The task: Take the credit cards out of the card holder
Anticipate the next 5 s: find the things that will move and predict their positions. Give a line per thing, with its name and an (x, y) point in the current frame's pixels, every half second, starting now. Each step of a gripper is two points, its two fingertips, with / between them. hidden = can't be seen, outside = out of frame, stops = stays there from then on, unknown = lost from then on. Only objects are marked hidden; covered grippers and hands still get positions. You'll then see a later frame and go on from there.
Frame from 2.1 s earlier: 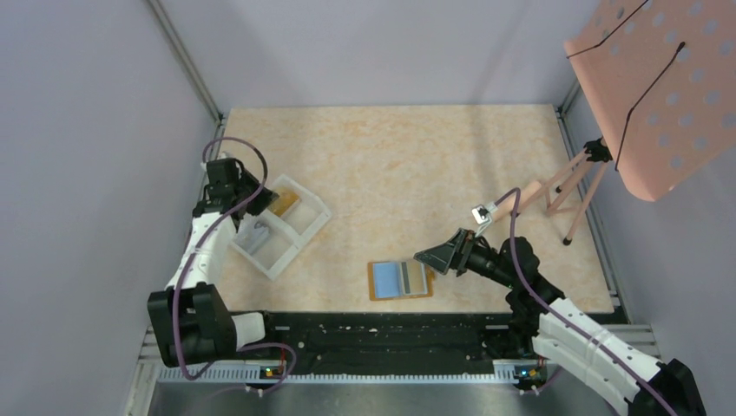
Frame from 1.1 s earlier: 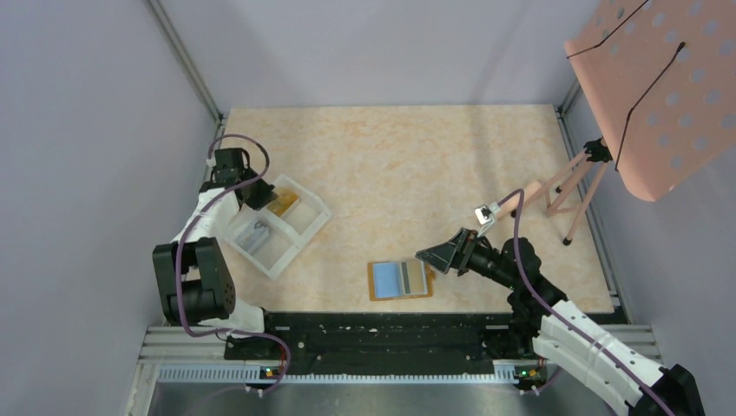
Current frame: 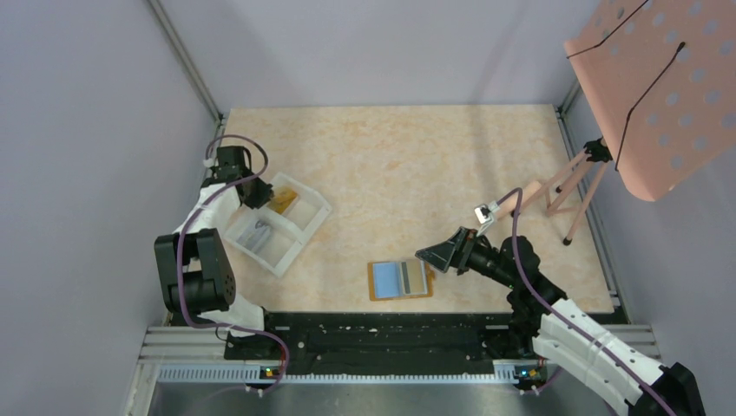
robot's left gripper: (269, 199)/(271, 195) (265, 194)/(269, 190) (270, 187)/(285, 172) (324, 222)/(345, 215) (345, 258)/(360, 253) (378, 272)/(387, 270) (387, 274)/(395, 272) (390, 276)/(398, 274) stops
robot's right gripper: (417, 251)/(429, 251) (416, 249)/(428, 249) (415, 255)/(430, 256) (418, 264)/(436, 269) (422, 270)/(435, 274) (415, 271)/(421, 272) (414, 269)/(419, 270) (418, 275)/(423, 276) (425, 275)/(431, 276) (423, 277)/(426, 277) (418, 277)/(421, 277)

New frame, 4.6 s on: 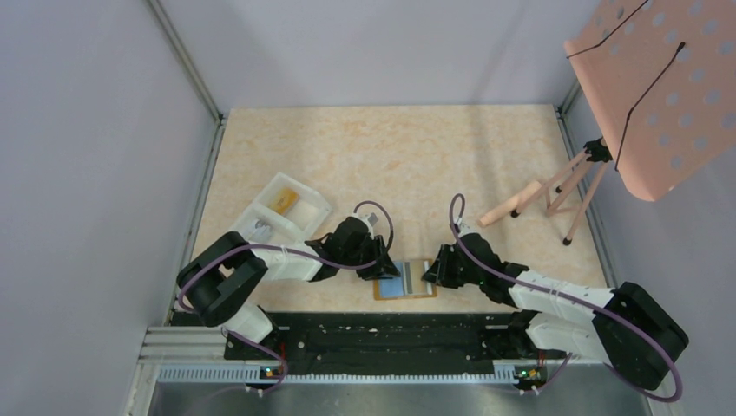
gold credit card: (416, 277) (412, 277) (409, 278) (406, 278) (404, 278) (401, 278) (395, 277) (389, 276) stops
robot's left gripper: (392, 276)/(400, 274) (393, 276)/(400, 274) (392, 277)/(399, 275) (384, 277)/(395, 274) (367, 274)/(378, 273) (372, 279)/(378, 278) (372, 279)/(378, 278) (372, 279)/(378, 278) (367, 281)/(375, 279) (371, 274)/(376, 273) (376, 281)/(377, 280)
robot's right gripper: (422, 277)/(425, 278) (417, 275)/(419, 276) (412, 273)/(415, 273) (411, 275)/(414, 276) (410, 274)/(412, 275) (408, 273)/(410, 274) (404, 270)/(408, 271) (413, 272)/(416, 272) (419, 264)/(424, 265) (396, 261)/(400, 261) (392, 274)/(396, 274)

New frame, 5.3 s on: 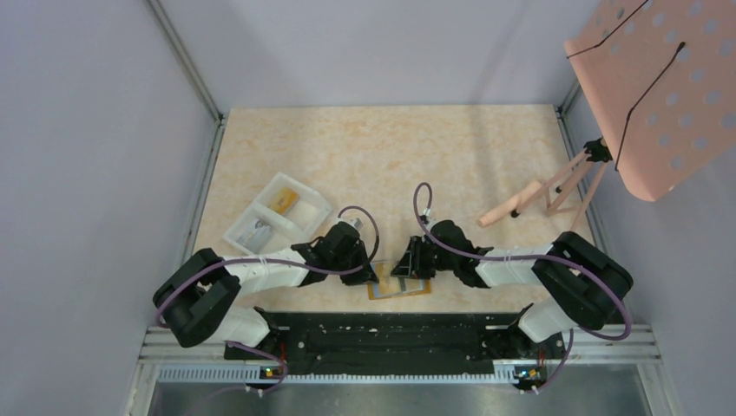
gold credit card: (388, 277) (389, 277) (395, 276) (391, 278) (391, 278) (393, 278) (394, 277) (397, 276) (402, 276) (414, 268) (413, 269)
robot's left gripper: (377, 281)/(378, 280) (376, 281)/(377, 281) (376, 281)/(377, 281) (378, 282)/(378, 282) (379, 282)/(380, 282) (379, 282)/(380, 282) (379, 282)/(380, 281) (381, 282)/(382, 282) (383, 281)/(384, 281) (381, 281)/(383, 280) (377, 252)/(390, 252)
robot's right gripper: (392, 273)/(396, 274) (393, 274)/(393, 274) (401, 271)/(401, 271) (400, 276)/(400, 276) (400, 273)/(403, 274) (398, 274)/(398, 274) (399, 273)/(399, 273) (400, 275)/(400, 275) (408, 273)/(408, 273) (421, 259)/(421, 259) (420, 261)/(420, 261)

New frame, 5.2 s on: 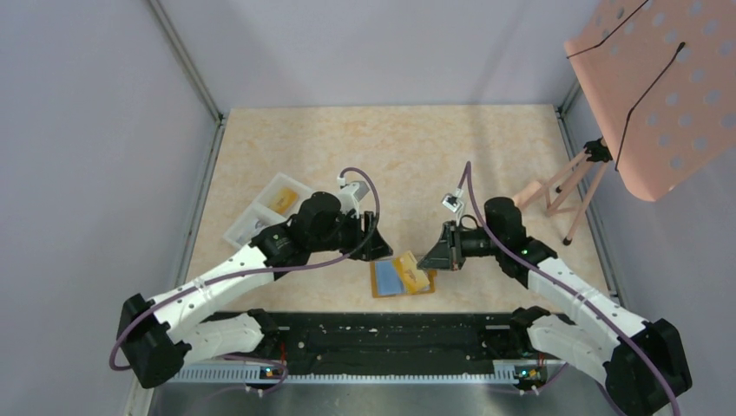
gold credit card: (411, 272) (410, 277) (410, 280) (409, 282) (391, 257) hidden hidden (280, 200) stops
robot's left gripper: (379, 249)/(392, 251) (388, 264)/(396, 267) (396, 271)/(399, 272) (397, 271)/(401, 272) (393, 254)/(393, 254) (307, 200)/(307, 200) (264, 196)/(264, 196) (266, 191)/(266, 191) (270, 188)/(270, 188) (272, 192)/(272, 192) (270, 195)/(272, 193)
robot's right gripper: (417, 264)/(417, 264) (415, 270)/(415, 270) (415, 272)/(415, 272) (413, 275)/(413, 275) (412, 270)/(418, 264) (415, 258)/(426, 250) (412, 259)/(424, 253) stops

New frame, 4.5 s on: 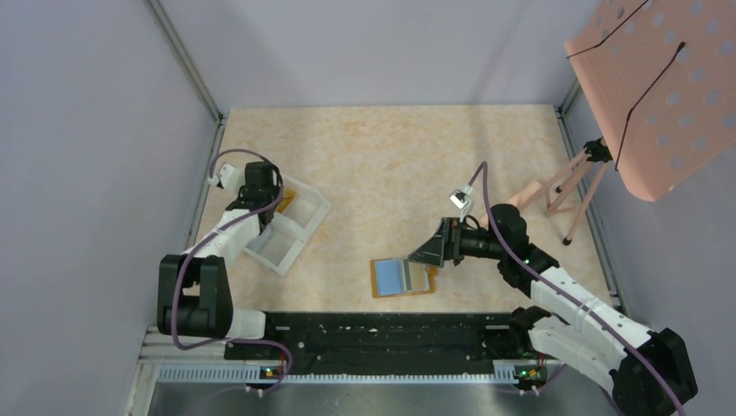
robot's left gripper: (272, 192)/(272, 192) (270, 195)/(272, 193) (267, 193)/(271, 187) (268, 188)/(274, 180) (338, 209)/(345, 206) (369, 256)/(374, 255) (381, 269)/(384, 268) (379, 276)/(382, 275) stops
robot's right gripper: (408, 257)/(420, 253) (407, 257)/(419, 255) (407, 257)/(419, 255) (408, 257)/(423, 257) (413, 268)/(423, 269) (418, 274)/(423, 275) (419, 274)/(426, 276) (420, 277)/(427, 279) (417, 277)/(424, 278) (412, 274)/(418, 276) (409, 273)/(414, 275)

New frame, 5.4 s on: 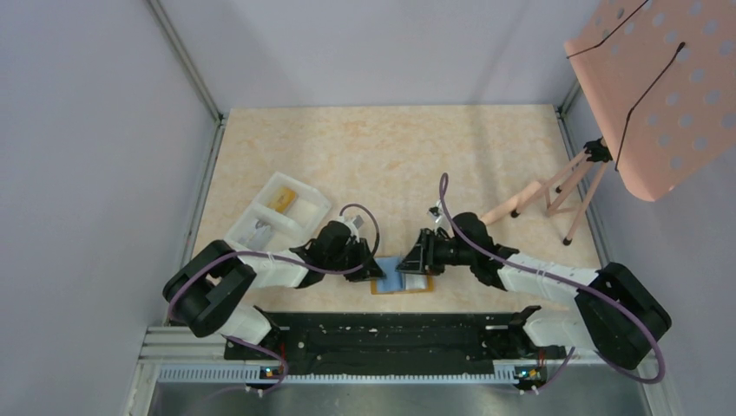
tan card holder with blue sleeves: (401, 274) (403, 275) (405, 274) (410, 274) (413, 275) (416, 275) (420, 276) (426, 276) (430, 276) stops
robot's left gripper: (382, 276)/(385, 276) (369, 272)/(375, 271) (372, 279)/(376, 278) (375, 279)/(379, 278) (373, 279)/(377, 278) (384, 273)/(387, 272) (388, 279)/(391, 279) (388, 280)/(392, 279) (398, 274)/(402, 273) (409, 274)/(411, 273) (411, 274)/(413, 274)
robot's right gripper: (396, 268)/(401, 269) (389, 268)/(395, 269) (413, 263)/(422, 263) (418, 270)/(429, 271) (419, 270)/(430, 271) (420, 272)/(432, 273) (426, 276)/(439, 277) (430, 274)/(446, 276) (432, 273)/(451, 275) (433, 273)/(452, 275) (440, 273)/(460, 275)

